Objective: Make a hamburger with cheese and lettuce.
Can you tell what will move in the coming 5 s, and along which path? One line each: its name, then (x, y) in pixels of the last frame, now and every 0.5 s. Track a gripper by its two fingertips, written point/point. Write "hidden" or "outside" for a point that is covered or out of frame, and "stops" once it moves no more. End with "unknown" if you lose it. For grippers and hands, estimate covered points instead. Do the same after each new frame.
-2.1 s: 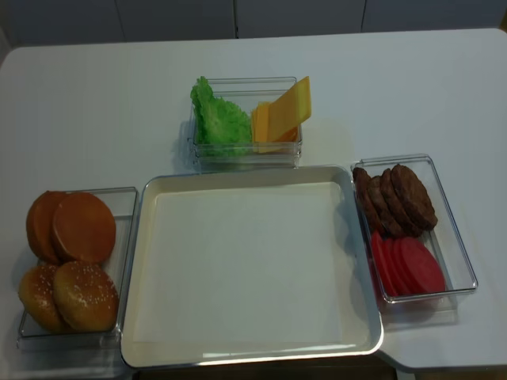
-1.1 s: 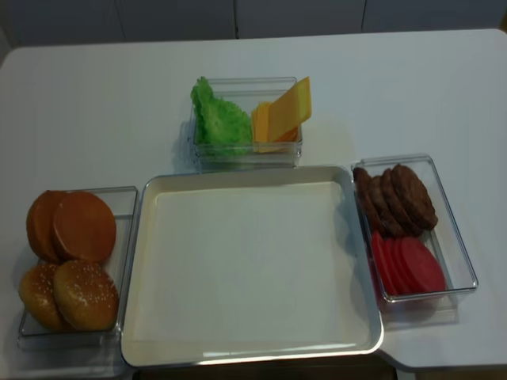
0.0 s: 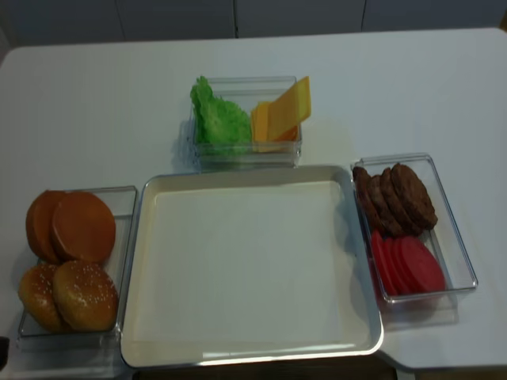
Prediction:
black robot gripper: (6, 363)/(0, 370) (13, 302)/(7, 308) (21, 242)/(14, 247) (29, 215)/(11, 221) (36, 211)/(2, 220) (44, 220)/(12, 231) (47, 223)/(19, 234) (49, 224)/(24, 235) (51, 225)/(30, 236) (54, 223)/(35, 231) (54, 218)/(37, 224)

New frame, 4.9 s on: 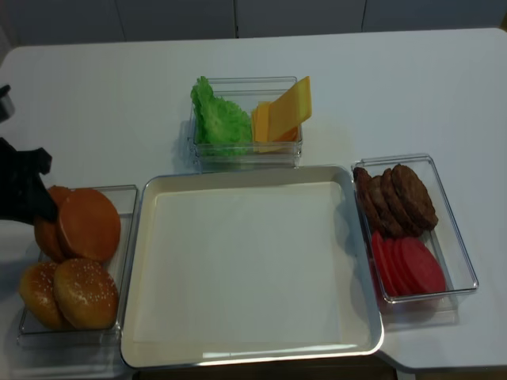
plain bottom bun: (58, 224) (47, 216) (30, 167) (94, 161) (176, 159) (228, 182) (245, 206) (247, 215) stops
plain bottom bun: (89, 226) (89, 226) (90, 232) (91, 238) stops
black robot gripper: (56, 219)/(40, 226) (42, 212)/(26, 216) (21, 165)/(6, 171) (86, 162)/(69, 166) (166, 162)/(152, 166) (219, 184)/(211, 184) (238, 208)/(235, 202) (240, 216)/(238, 208) stops

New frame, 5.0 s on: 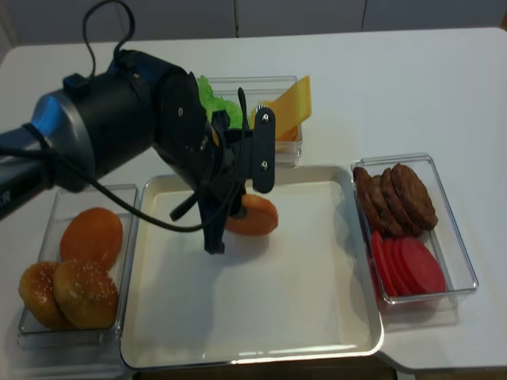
plain bottom bun: (249, 215) (255, 211) (257, 214) (258, 225) (257, 238) (256, 249) stops
white paper liner: (241, 264) (246, 256) (247, 256) (248, 254) stops
black robot gripper: (242, 217)/(240, 208) (249, 216)/(247, 205) (249, 225)/(247, 209) (250, 241)/(247, 219) (251, 253)/(249, 231) (248, 259)/(249, 240) (228, 240)/(241, 229) (218, 220)/(232, 208) (153, 236)/(163, 223) (66, 268)/(76, 248) outside

